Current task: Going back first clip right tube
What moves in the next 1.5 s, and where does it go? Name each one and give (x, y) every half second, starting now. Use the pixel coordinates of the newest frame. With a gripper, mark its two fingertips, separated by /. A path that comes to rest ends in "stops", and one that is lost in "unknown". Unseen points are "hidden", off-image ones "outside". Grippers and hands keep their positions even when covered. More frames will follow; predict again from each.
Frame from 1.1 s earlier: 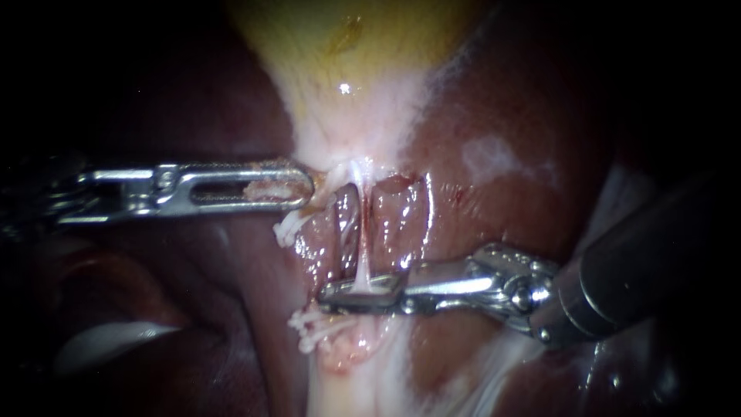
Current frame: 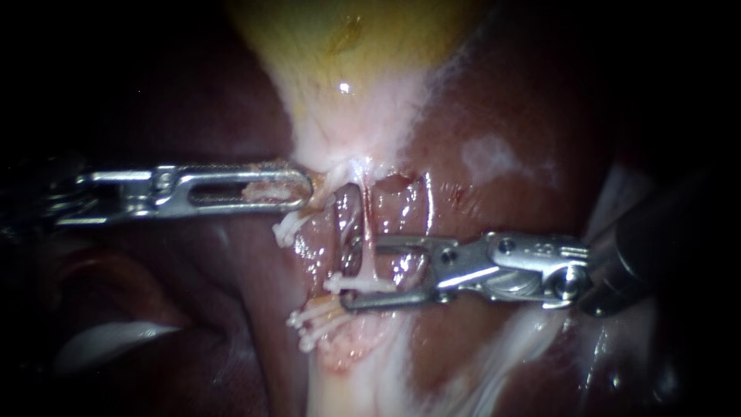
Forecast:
right gripper: (348, 246)/(344, 302) (411, 218)/(411, 288) (435, 211)/(436, 282) (440, 212)/(441, 283)

